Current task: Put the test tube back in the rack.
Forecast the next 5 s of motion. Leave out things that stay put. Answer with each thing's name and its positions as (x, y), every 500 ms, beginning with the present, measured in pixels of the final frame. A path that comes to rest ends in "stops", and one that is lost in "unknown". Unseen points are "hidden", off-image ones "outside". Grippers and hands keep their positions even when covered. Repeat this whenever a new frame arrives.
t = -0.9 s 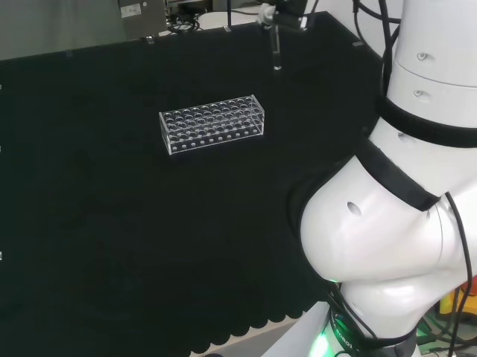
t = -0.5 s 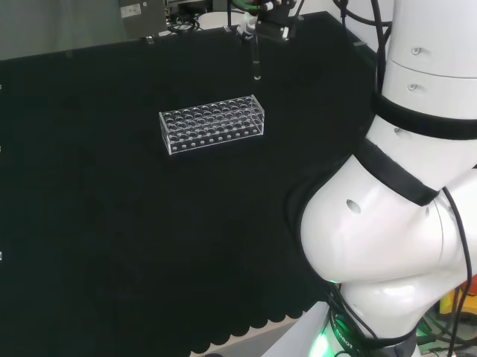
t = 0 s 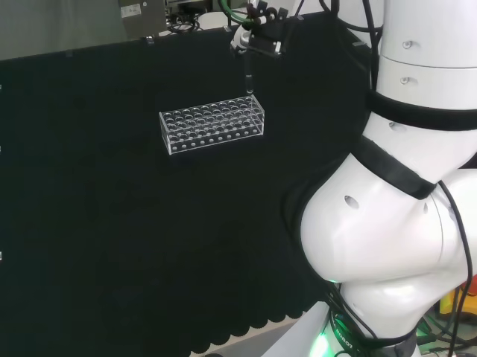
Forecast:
clear test tube: (248, 72) (249, 79) (251, 85) (252, 87) (252, 84) (252, 85) (251, 84) (252, 88) (250, 93) (250, 99) (251, 106)
robot's hand: (240, 48) (241, 54) (244, 62) (245, 64) (244, 59) (244, 63) (243, 61) (244, 64) (244, 69) (242, 78) (246, 82)

